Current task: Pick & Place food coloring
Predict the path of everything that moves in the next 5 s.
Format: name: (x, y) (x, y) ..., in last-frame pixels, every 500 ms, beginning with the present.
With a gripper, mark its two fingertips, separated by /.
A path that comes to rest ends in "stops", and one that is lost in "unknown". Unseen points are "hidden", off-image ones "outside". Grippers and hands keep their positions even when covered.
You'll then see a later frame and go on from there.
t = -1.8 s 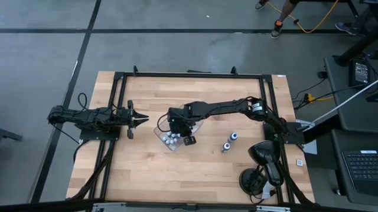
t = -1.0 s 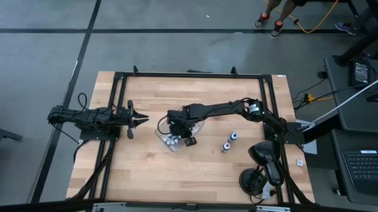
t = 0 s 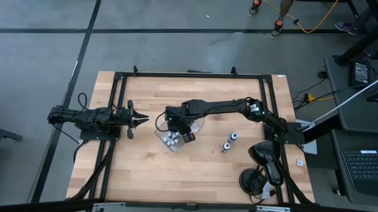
robot's right gripper: (180, 133)/(178, 128) (177, 118)/(179, 107) (197, 101)/(205, 92) (203, 107)/(212, 100) (212, 114)/(221, 107) (213, 116)/(221, 110) (216, 116)/(220, 112) (212, 108)/(215, 104) (198, 120)/(199, 115) (197, 125)/(198, 119) (195, 126)/(196, 121)

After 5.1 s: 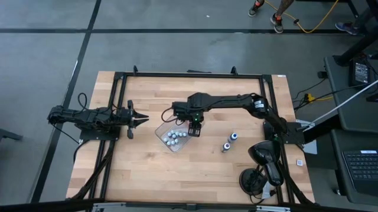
blue food coloring bottle: (233, 138) (233, 138) (233, 138) (233, 138) (233, 138) (233, 138) (233, 138) (233, 138) (232, 138) (231, 130) hidden
robot's right gripper: (195, 127)/(196, 122) (195, 128)/(196, 123) (195, 130)/(197, 120) (193, 123)/(199, 113) (192, 109)/(203, 105) (199, 108)/(210, 106) (222, 125)/(233, 126) (226, 136)/(237, 137) (229, 137)/(236, 137) (228, 131)/(234, 130) (216, 115)/(222, 112)

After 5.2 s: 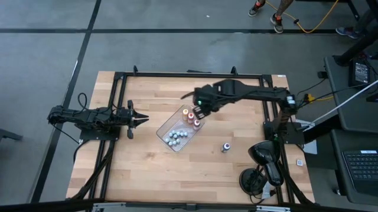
robot's right gripper: (205, 111)/(211, 108) (185, 114)/(188, 110) (184, 121)/(186, 116) (184, 121)/(183, 116) (184, 122)/(183, 117) (185, 125)/(184, 118) (186, 123)/(184, 111) (189, 120)/(194, 109) (201, 124)/(211, 117) (216, 142)/(227, 137) (219, 151)/(229, 147)

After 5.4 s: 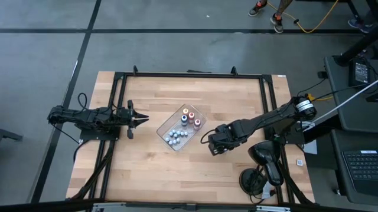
robot's right gripper: (220, 151)/(228, 147) (218, 146)/(222, 143) (208, 135)/(210, 131) (194, 128)/(195, 123) (193, 127)/(193, 122) (192, 127)/(192, 122) (192, 128)/(191, 123) (191, 128)/(192, 118) (187, 125)/(190, 115) (169, 109)/(173, 100) (202, 94)/(207, 83)

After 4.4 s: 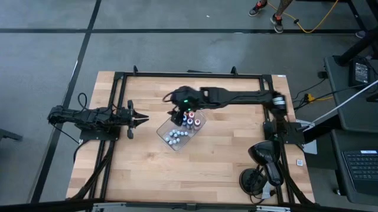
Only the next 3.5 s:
robot's right gripper: (168, 113)/(172, 104) (196, 97)/(201, 87) (219, 92)/(225, 83) (233, 90)/(240, 82) (240, 91)/(247, 85) (242, 93)/(250, 88) stops

